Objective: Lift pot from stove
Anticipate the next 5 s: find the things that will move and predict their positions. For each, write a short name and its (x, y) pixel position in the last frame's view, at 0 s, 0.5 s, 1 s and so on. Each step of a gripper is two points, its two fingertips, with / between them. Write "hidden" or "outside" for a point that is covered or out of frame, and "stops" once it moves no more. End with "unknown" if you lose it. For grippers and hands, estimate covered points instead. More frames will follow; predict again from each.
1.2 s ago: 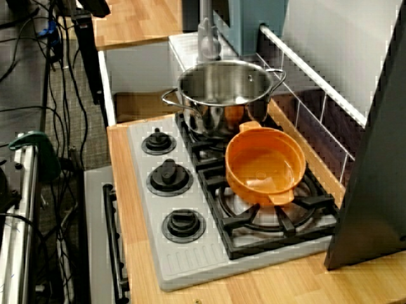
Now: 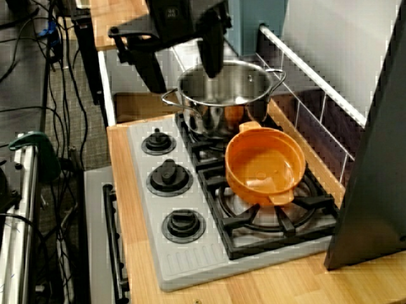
orange plastic pot: (265, 165) (265, 165) (265, 165) (265, 165) (265, 165) (262, 164) (247, 158) (234, 145) (231, 113) (232, 70) (230, 33)
black robot gripper: (159, 92)/(213, 77) (175, 124)/(227, 110) (188, 146)/(239, 133) (197, 152)/(246, 140) (206, 158)/(253, 146) (200, 167)/(243, 156) (192, 176)/(225, 166) (192, 166)/(212, 155) (189, 139)/(207, 125) (190, 100)/(207, 82) (187, 64)/(204, 46)

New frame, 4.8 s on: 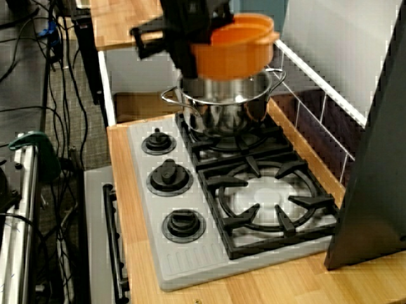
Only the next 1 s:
orange plastic pot: (233, 47) (224, 15) (212, 4)
black robot gripper: (190, 78)/(207, 60) (182, 46)/(199, 27) (174, 25)/(189, 8)

